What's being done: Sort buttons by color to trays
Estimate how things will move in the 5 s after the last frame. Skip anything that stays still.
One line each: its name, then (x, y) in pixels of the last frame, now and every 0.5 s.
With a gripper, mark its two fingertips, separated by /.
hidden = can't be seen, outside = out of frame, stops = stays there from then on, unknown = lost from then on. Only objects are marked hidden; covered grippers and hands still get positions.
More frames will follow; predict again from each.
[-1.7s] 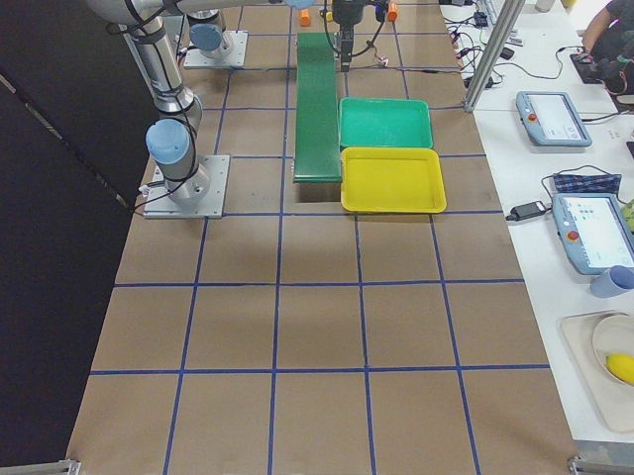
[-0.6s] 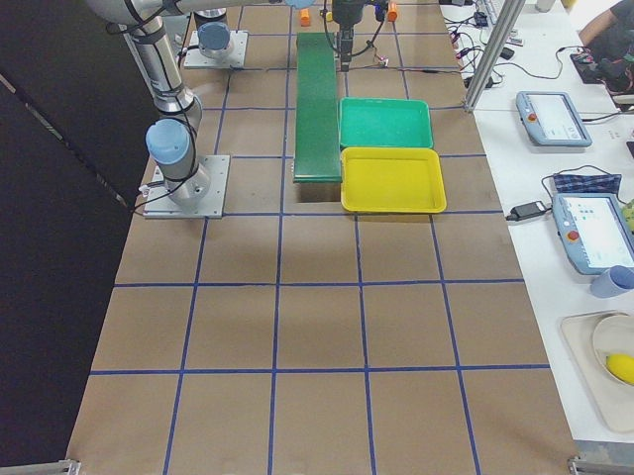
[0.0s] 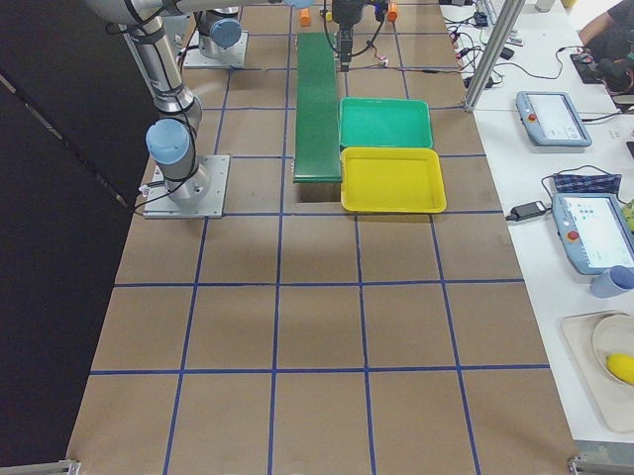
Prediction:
robot's left gripper: outside outside/(343, 2) (350, 1)/(341, 7) (348, 7)/(342, 13) (348, 11)/(343, 17) (349, 9)/(344, 15) (348, 9)/(347, 15) (344, 12)/(347, 19) stops

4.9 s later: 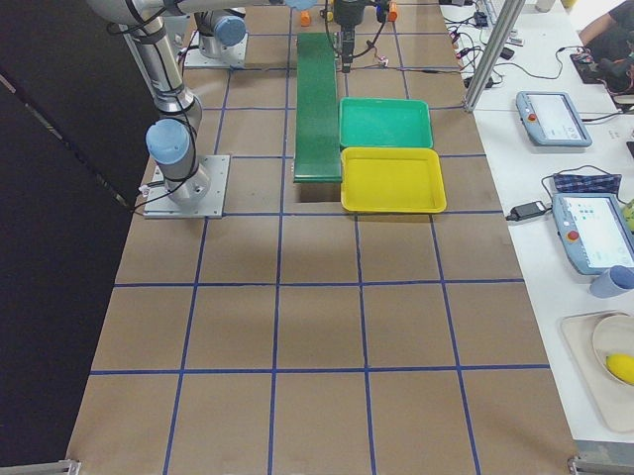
green push button: hidden hidden hidden hidden hidden (317, 45) (317, 46) (317, 49) (317, 52) (317, 55) (317, 58)
robot's left gripper: (341, 13)/(344, 19) (346, 8)/(348, 14) (342, 1)/(341, 8) (327, 19)/(324, 27) (320, 39)/(318, 48) (317, 33)/(315, 43) (321, 10)/(321, 20) (311, 2)/(313, 10) (303, 10)/(305, 17) stops

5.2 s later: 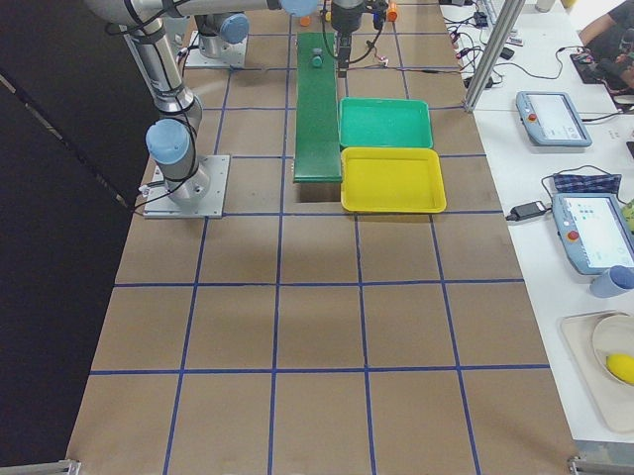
robot's left gripper: (301, 12)/(302, 19) (302, 14)/(304, 21) (304, 17)/(306, 24) (311, 10)/(312, 17) (319, 18)/(317, 26) (315, 36)/(314, 45) (315, 40)/(315, 50) (323, 19)/(326, 28) (322, 4)/(327, 12) (322, 8)/(328, 15) (321, 10)/(327, 18)
robot's right gripper: (343, 56)/(342, 76) (342, 56)/(342, 76) (342, 56)/(342, 76) (336, 59)/(336, 78) (323, 92)/(323, 110) (316, 112)/(318, 130) (319, 121)/(329, 137) (324, 127)/(335, 143) (324, 126)/(339, 140) (313, 126)/(332, 137) (303, 129)/(326, 136)

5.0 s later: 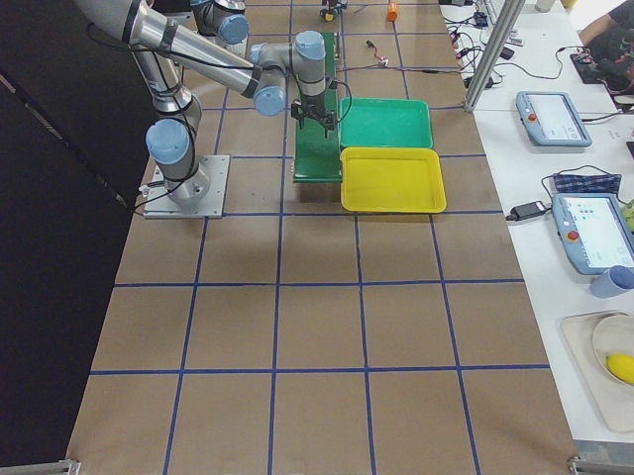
yellow push button: (327, 15) (327, 15) (327, 15) (327, 15) (327, 15) (327, 15) (326, 16) (324, 25) (321, 33) hidden hidden
robot's left gripper: (321, 10)/(327, 18) (320, 12)/(326, 19) (321, 10)/(327, 18) (321, 11)/(327, 19) (320, 11)/(326, 19) (319, 12)/(324, 20) (321, 10)/(325, 17) (326, 6)/(329, 12) (320, 25)/(319, 32) (316, 41)/(314, 49) (322, 30)/(320, 41)

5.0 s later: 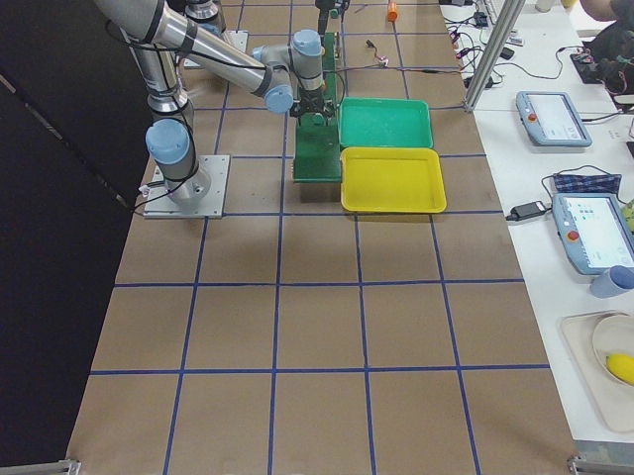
green push button: (317, 116) (318, 119) (327, 116) (343, 111) (357, 107) (364, 120) (369, 132) stops
robot's left gripper: (322, 29)/(320, 41) (325, 4)/(327, 15) outside/(327, 4) outside/(327, 4) outside/(328, 4) outside outside outside outside outside/(323, 5) (332, 5)/(325, 11)
robot's right gripper: (301, 124)/(326, 125) (304, 120)/(328, 121) (307, 120)/(324, 120) (322, 114)/(333, 113) (355, 103)/(366, 102) (364, 102)/(379, 101) (354, 102)/(379, 101) (339, 121)/(364, 119) (310, 135)/(336, 131) (303, 140)/(328, 136) (302, 137)/(327, 134)

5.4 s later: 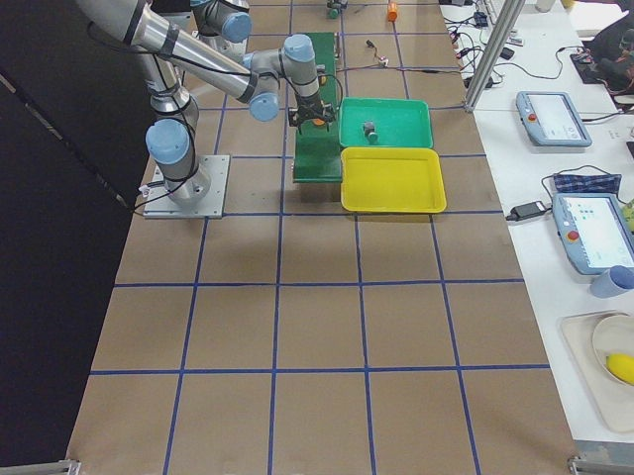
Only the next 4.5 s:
orange cylinder: (318, 114) (318, 117) (318, 120) (318, 123) (318, 126) (318, 129) (318, 132) (318, 136) (318, 139) (318, 142)
yellow push button: (321, 78) hidden hidden hidden hidden hidden hidden hidden hidden (321, 104)
robot's left gripper: (333, 5)/(328, 10) (333, 1)/(330, 4) outside (326, 5)/(325, 9) (314, 27)/(314, 31) (309, 38)/(309, 43) (315, 29)/(315, 38) outside/(330, 6) outside/(331, 2) (333, 3)/(329, 11)
robot's right gripper: (302, 130)/(327, 127) (306, 123)/(331, 120) (306, 120)/(330, 115) (305, 120)/(329, 115) (305, 120)/(328, 116) (305, 120)/(328, 116) (305, 120)/(328, 116) (304, 120)/(328, 116) (309, 118)/(333, 115) (307, 112)/(331, 109)

